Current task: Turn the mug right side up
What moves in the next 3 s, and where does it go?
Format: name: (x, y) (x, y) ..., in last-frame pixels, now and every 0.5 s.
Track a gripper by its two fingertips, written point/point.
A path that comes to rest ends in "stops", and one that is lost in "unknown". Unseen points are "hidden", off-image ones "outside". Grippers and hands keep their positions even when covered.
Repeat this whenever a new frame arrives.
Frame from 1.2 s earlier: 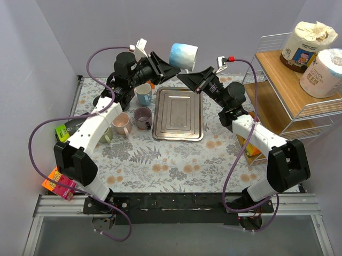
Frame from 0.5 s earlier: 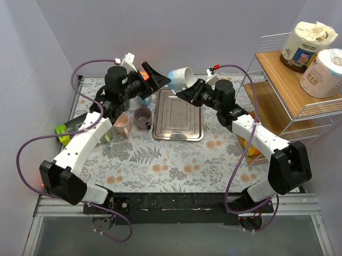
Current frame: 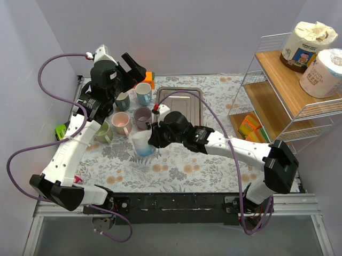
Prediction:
blue and white mug: (143, 143) (144, 153) (138, 146) (137, 149) stops
robot's left gripper: (127, 80)/(145, 69) (124, 84)/(143, 73) (124, 85)/(143, 74) (126, 89)/(144, 78) (128, 91)/(146, 80) (132, 104)/(151, 95) (128, 107)/(147, 98)
robot's right gripper: (149, 141)/(151, 140) (149, 150)/(151, 148) (144, 146)/(146, 144) (144, 156)/(146, 154) (144, 164)/(153, 155) (166, 145)/(178, 136) (202, 108)/(218, 104)

